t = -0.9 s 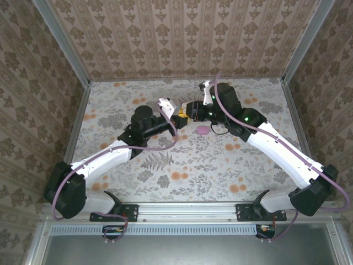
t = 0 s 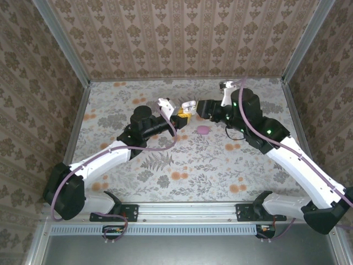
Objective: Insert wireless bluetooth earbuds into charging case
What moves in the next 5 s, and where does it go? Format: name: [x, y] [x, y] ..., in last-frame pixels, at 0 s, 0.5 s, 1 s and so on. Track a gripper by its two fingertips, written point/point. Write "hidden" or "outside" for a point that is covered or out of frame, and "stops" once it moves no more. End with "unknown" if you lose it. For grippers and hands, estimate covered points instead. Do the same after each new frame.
white earbud charging case: [189, 108] [193, 113] [197, 117] [200, 119] [200, 118] [201, 118] [200, 118] [199, 118] [195, 117] [193, 125] [193, 137]
robot's left gripper: [188, 111]/[190, 114] [192, 117]/[194, 120] [197, 119]/[198, 123] [198, 121]/[199, 124] [198, 120]/[199, 123] [198, 121]/[199, 124] [198, 120]/[199, 123] [198, 119]/[199, 122] [196, 118]/[197, 121] [190, 124]/[192, 126] [192, 143]/[194, 143]
robot's right gripper: [198, 100]/[211, 100] [225, 94]/[242, 99] [224, 98]/[231, 107] [214, 99]/[220, 105] [201, 104]/[208, 110] [200, 107]/[207, 112] [202, 108]/[209, 112] [203, 110]/[210, 115] [217, 109]/[227, 114] [227, 112]/[237, 119] [226, 113]/[237, 121]

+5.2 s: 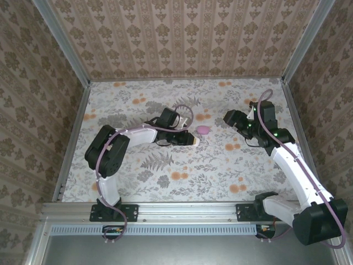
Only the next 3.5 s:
robot's left gripper: [192, 143]/[195, 143] [191, 146]/[194, 146] [188, 148]/[192, 147] [177, 145]/[188, 144] [160, 134]/[176, 134] [117, 126]/[136, 124] [102, 131]/[122, 128] [111, 125]/[129, 125]
robot's right gripper: [226, 115]/[236, 123] [226, 116]/[236, 124] [225, 116]/[235, 124] [228, 116]/[240, 126] [241, 115]/[256, 124] [234, 122]/[254, 124] [236, 127]/[255, 126] [237, 122]/[257, 122]

